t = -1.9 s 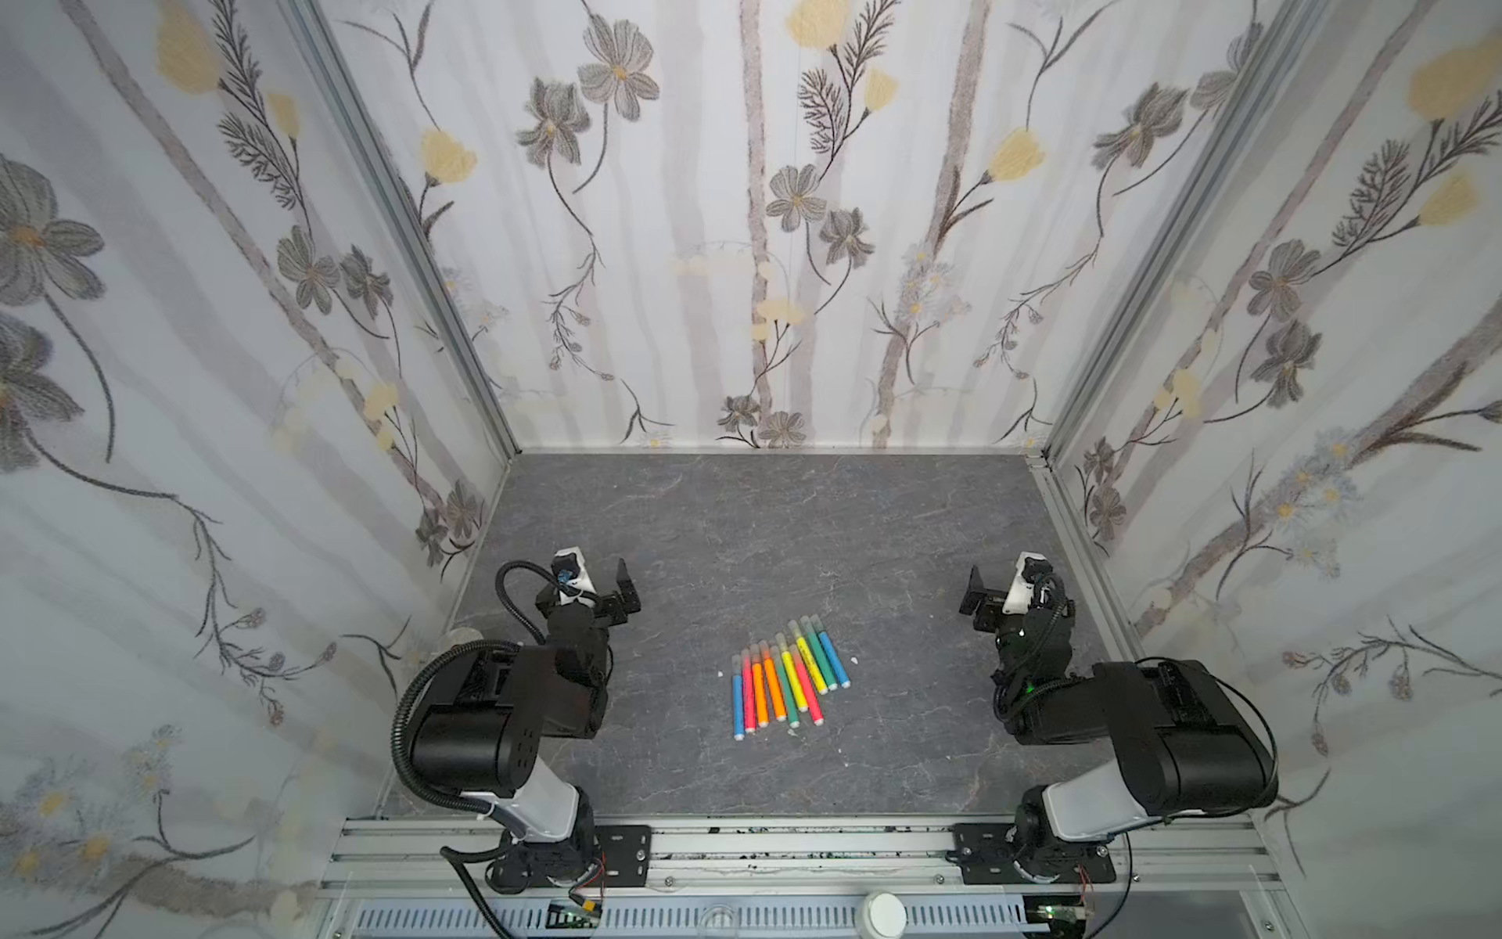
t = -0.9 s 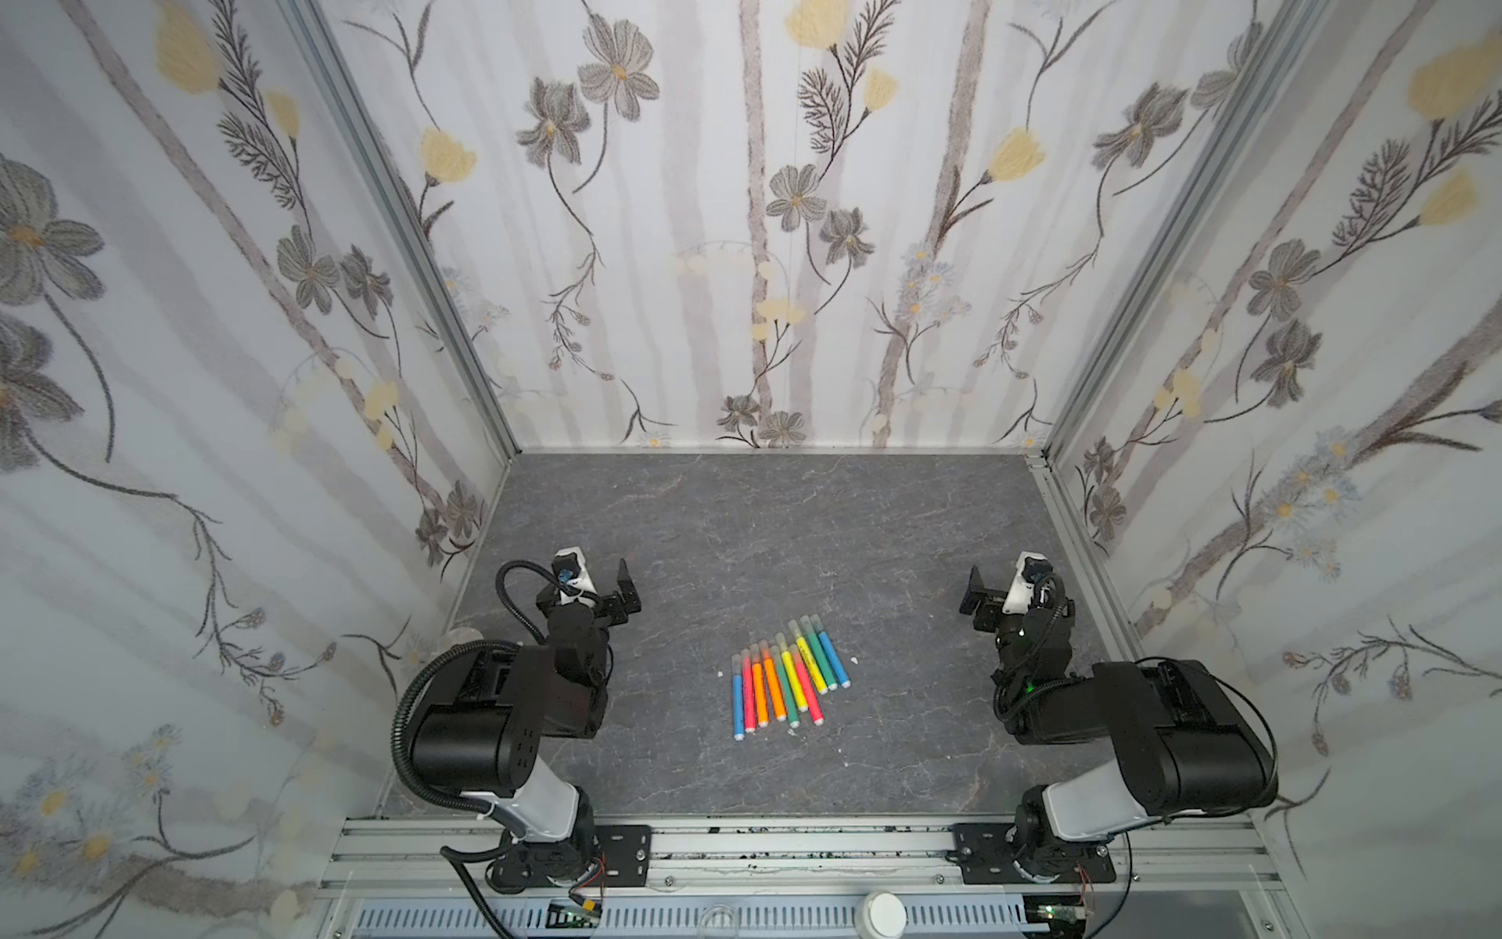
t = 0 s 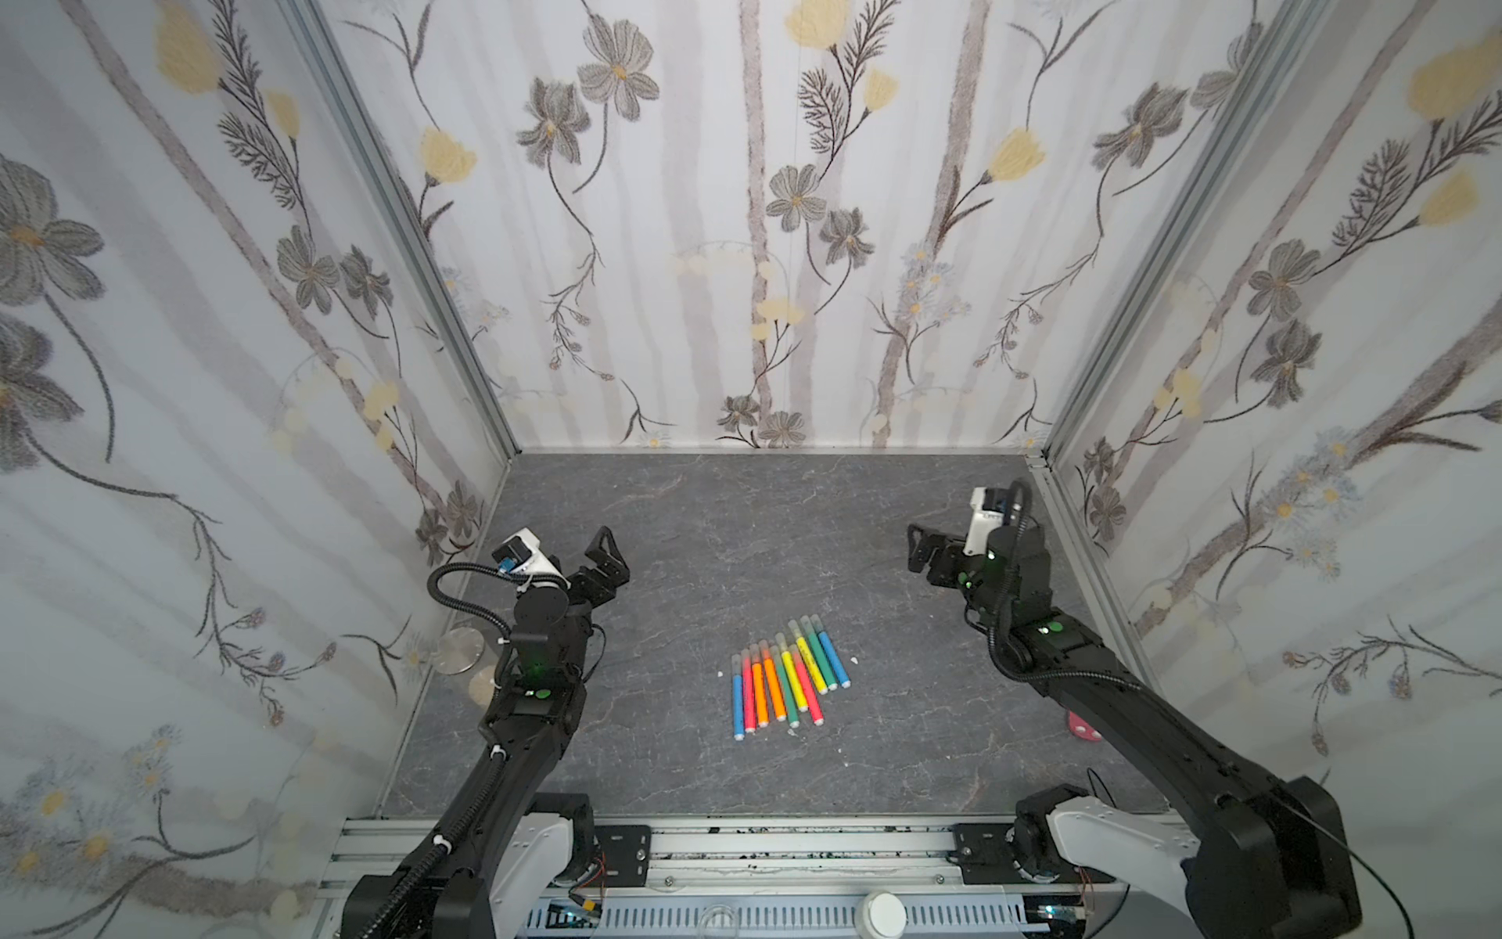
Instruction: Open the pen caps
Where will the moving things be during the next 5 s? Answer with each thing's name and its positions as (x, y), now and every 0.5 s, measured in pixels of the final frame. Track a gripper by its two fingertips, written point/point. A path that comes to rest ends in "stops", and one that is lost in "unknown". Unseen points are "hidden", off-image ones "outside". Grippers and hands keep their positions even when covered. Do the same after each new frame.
blue highlighter pen: (833, 655) (833, 655) (833, 655) (834, 655) (838, 654) (850, 647) (854, 626) stops
translucent pen cap: (817, 622) (817, 622) (817, 622) (817, 622) (819, 620) (831, 611) (838, 587) stops
left gripper: (605, 526)/(570, 563) (631, 542)/(617, 570) (643, 549)/(631, 575) (652, 545)/(644, 571) (669, 541)/(664, 567) (720, 537)/(715, 564) (816, 564)/(809, 580) (843, 573)/(836, 584) (850, 575)/(844, 583) stops
right gripper: (911, 526)/(925, 554) (847, 601)/(861, 608) (824, 636)/(842, 631) (825, 648)/(841, 642) (829, 656)/(843, 649) (843, 649)/(855, 642) (847, 624)/(859, 617) stops

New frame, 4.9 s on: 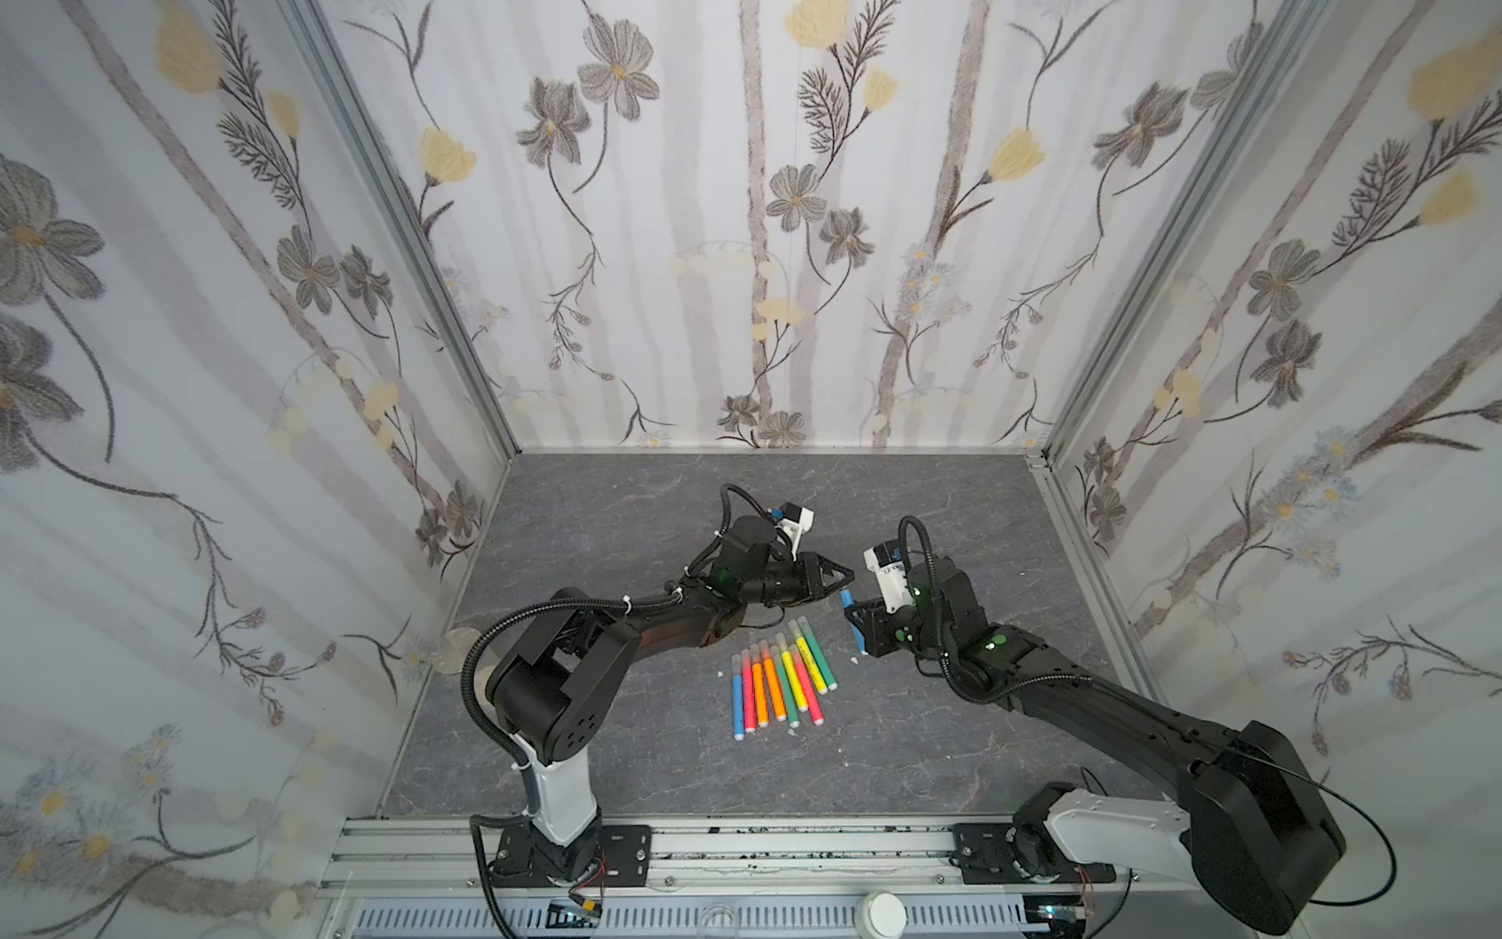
blue highlighter pen: (854, 617) (852, 615) (853, 615) (853, 615) (854, 615) (852, 611) (853, 613) (860, 622) (862, 644) (878, 641) (883, 633)
translucent pen cap: (842, 580) (840, 580) (839, 581) (839, 581) (838, 582) (838, 581) (838, 584) (842, 585) (817, 555) (768, 530) hidden
left gripper: (854, 573)/(850, 580) (852, 573)/(847, 580) (851, 574)/(846, 581) (850, 574)/(846, 581) (850, 575)/(845, 582) (848, 572)/(843, 579) (849, 576)/(844, 583) (852, 580)/(848, 587) (825, 549)/(820, 556) (774, 523)/(771, 531) (750, 532)/(746, 540)
right gripper: (847, 615)/(859, 608) (845, 613)/(857, 606) (843, 613)/(857, 606) (842, 614)/(857, 606) (840, 615)/(857, 606) (838, 610)/(854, 602) (839, 612)/(856, 605) (846, 621)/(862, 614) (851, 644)/(866, 637) (869, 642)/(883, 636) (874, 633)/(888, 628)

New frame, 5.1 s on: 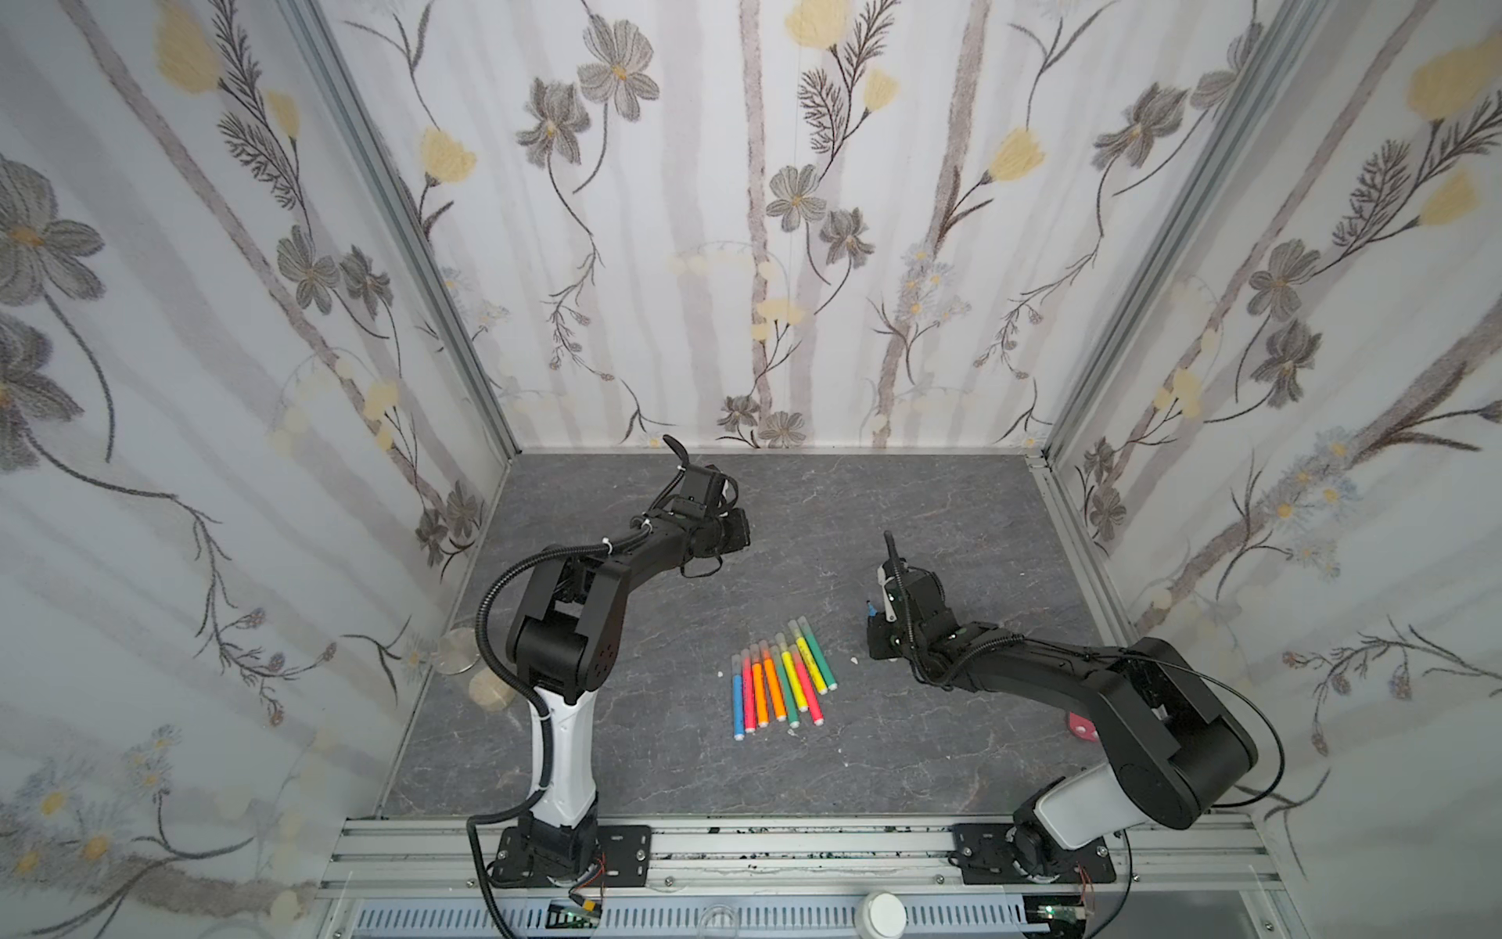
green highlighter pen: (819, 660) (819, 660) (819, 660) (819, 660) (819, 660) (819, 660) (819, 660) (827, 649) (836, 636) (841, 628) (842, 624)
translucent pen cap: (803, 627) (803, 627) (803, 627) (803, 627) (803, 627) (803, 627) (803, 627) (810, 614) (819, 599) (824, 591) (825, 588)
left gripper: (749, 538)/(744, 545) (751, 540)/(746, 547) (751, 540)/(746, 547) (753, 538)/(744, 547) (749, 540)/(740, 551) (761, 518)/(753, 533) (740, 516)/(733, 535) (755, 534)/(748, 551) (775, 555)/(768, 570) (797, 568)/(790, 582) (821, 574)/(814, 586)
right gripper: (871, 634)/(885, 629) (873, 641)/(887, 636) (871, 641)/(889, 636) (869, 628)/(889, 624) (848, 629)/(869, 624) (820, 637)/(842, 633) (815, 657)/(830, 650) (821, 649)/(834, 642) (829, 636)/(841, 629) (833, 627)/(845, 620) (833, 621)/(846, 614)

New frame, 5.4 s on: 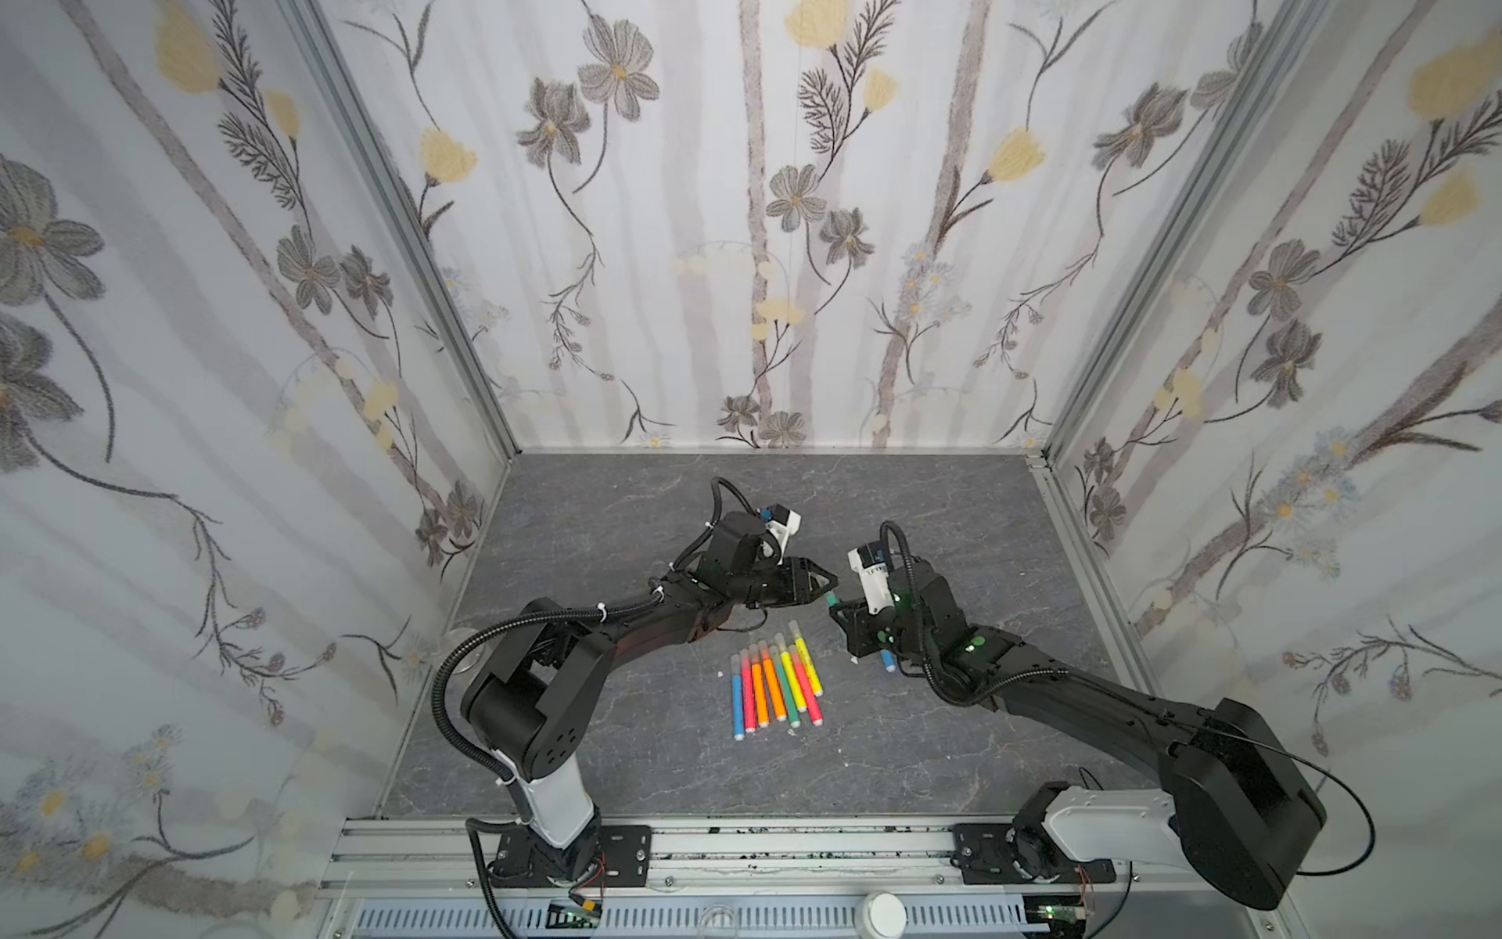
green highlighter pen: (842, 622) (842, 618) (841, 617) (844, 614) (843, 611) (842, 622) (856, 634) (865, 640) stops
translucent pen cap: (826, 587) (828, 583) (827, 582) (830, 580) (829, 578) (817, 549) (788, 535) (740, 544) (725, 553) stops
left gripper: (838, 577)/(831, 589) (838, 577)/(833, 585) (836, 577)/(831, 585) (839, 574)/(835, 581) (838, 571)/(834, 578) (825, 542)/(822, 549) (793, 528)/(791, 535) (745, 537)/(743, 544) (730, 546)/(728, 553) stops
right gripper: (833, 617)/(847, 610) (831, 613)/(845, 606) (831, 613)/(845, 606) (833, 613)/(849, 606) (831, 607)/(848, 600) (833, 623)/(847, 616) (846, 636)/(860, 629) (855, 642)/(869, 637) stops

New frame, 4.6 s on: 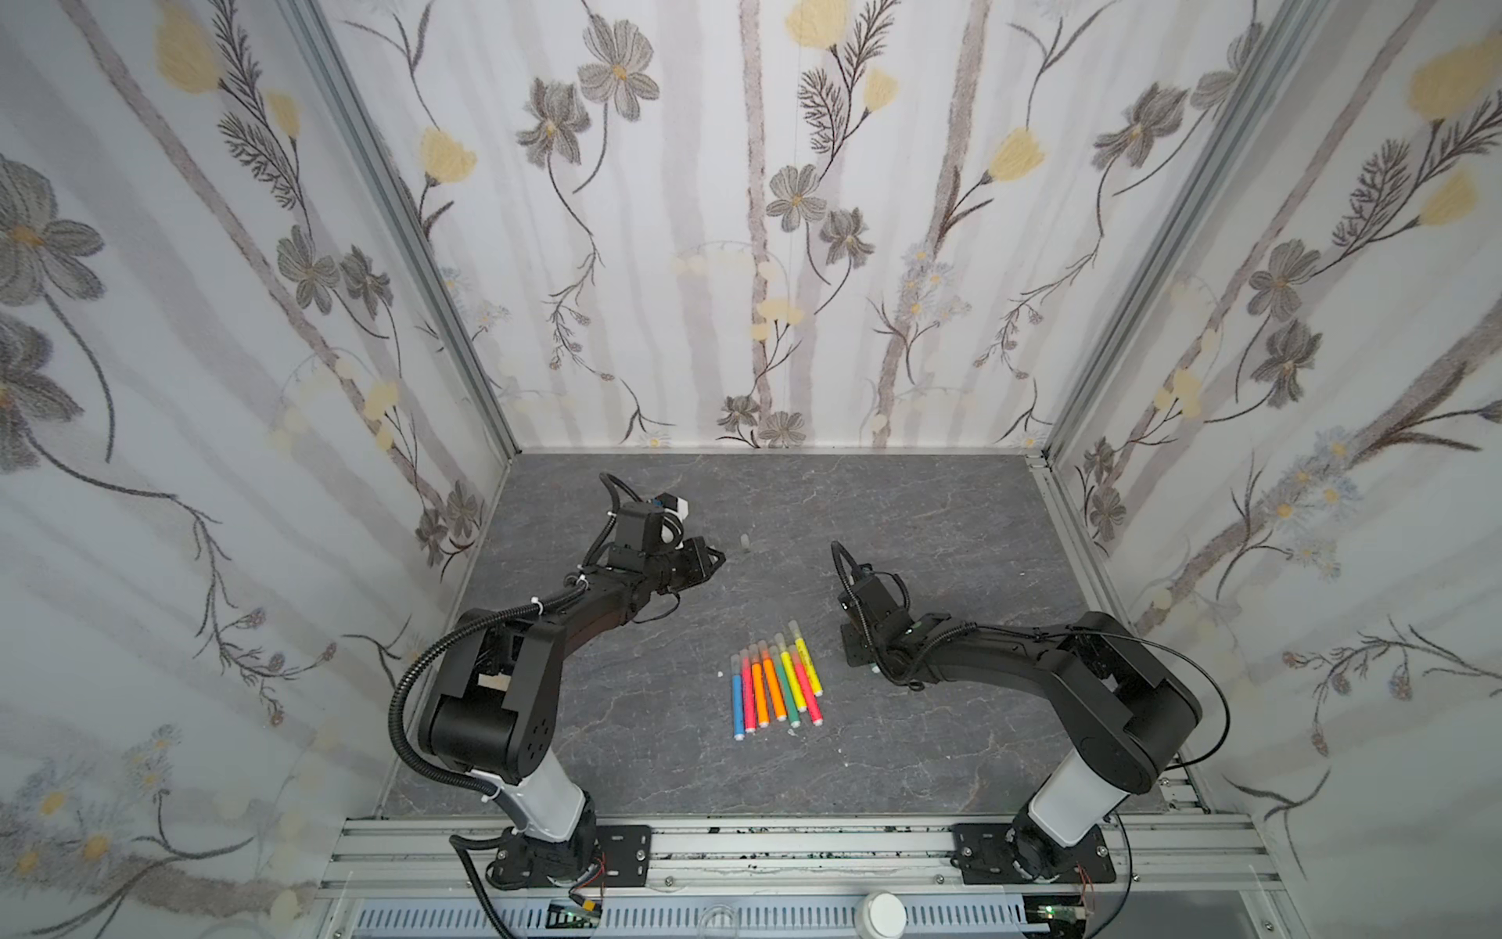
yellow highlighter pen: (810, 664) (810, 664) (810, 664) (810, 664) (810, 664) (810, 664) (810, 664) (810, 664) (813, 662) (824, 647) (820, 624)
translucent pen cap: (793, 629) (793, 629) (793, 629) (793, 629) (793, 629) (793, 629) (793, 629) (793, 629) (797, 629) (807, 612) (804, 587)
left gripper: (725, 554)/(723, 561) (728, 549)/(725, 556) (733, 548)/(730, 555) (738, 547)/(735, 554) (738, 540)/(733, 551) (732, 526)/(727, 539) (723, 549)/(716, 563) (723, 561)/(716, 575) (725, 562)/(718, 576) (750, 572)/(742, 586) (786, 583)/(779, 595)
right gripper: (854, 648)/(873, 643) (854, 639)/(875, 634) (855, 635)/(876, 631) (856, 632)/(877, 628) (846, 631)/(867, 627) (839, 631)/(860, 627) (823, 646)/(841, 641) (806, 661)/(823, 655) (806, 664)/(821, 657) (817, 649)/(831, 642) (815, 627)/(828, 620)

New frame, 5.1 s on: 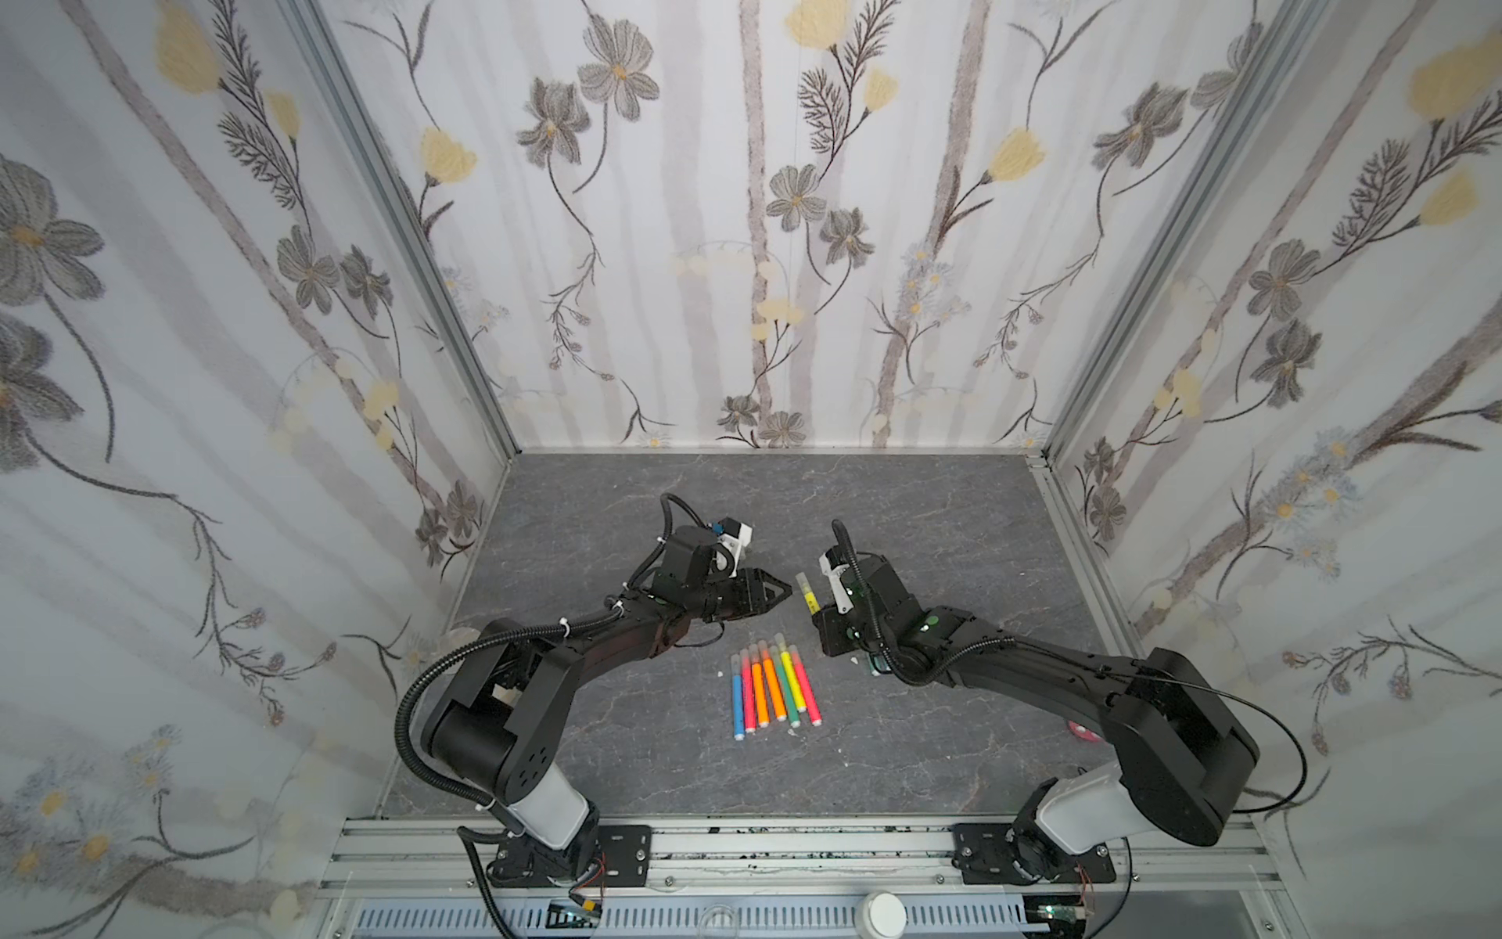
yellow highlighter pen: (819, 620) (813, 618) (812, 617) (812, 615) (814, 617) (816, 619) (823, 629) (837, 639) (847, 643) stops
translucent pen cap: (803, 582) (797, 580) (796, 580) (798, 577) (795, 564) (792, 550) (773, 537) (732, 545) (711, 559) stops
left gripper: (793, 585)/(786, 596) (805, 575)/(800, 585) (805, 573)/(800, 582) (810, 570)/(805, 580) (806, 557)/(802, 565) (802, 543)/(799, 550) (781, 530)/(778, 537) (737, 538)/(735, 545) (716, 552)/(713, 559) stops
right gripper: (814, 622)/(826, 615) (806, 622)/(820, 613) (805, 622)/(819, 613) (803, 620)/(819, 610) (804, 623)/(821, 613) (805, 626)/(823, 616) (814, 634)/(830, 626) (828, 642)/(843, 635) (838, 646)/(852, 639) stops

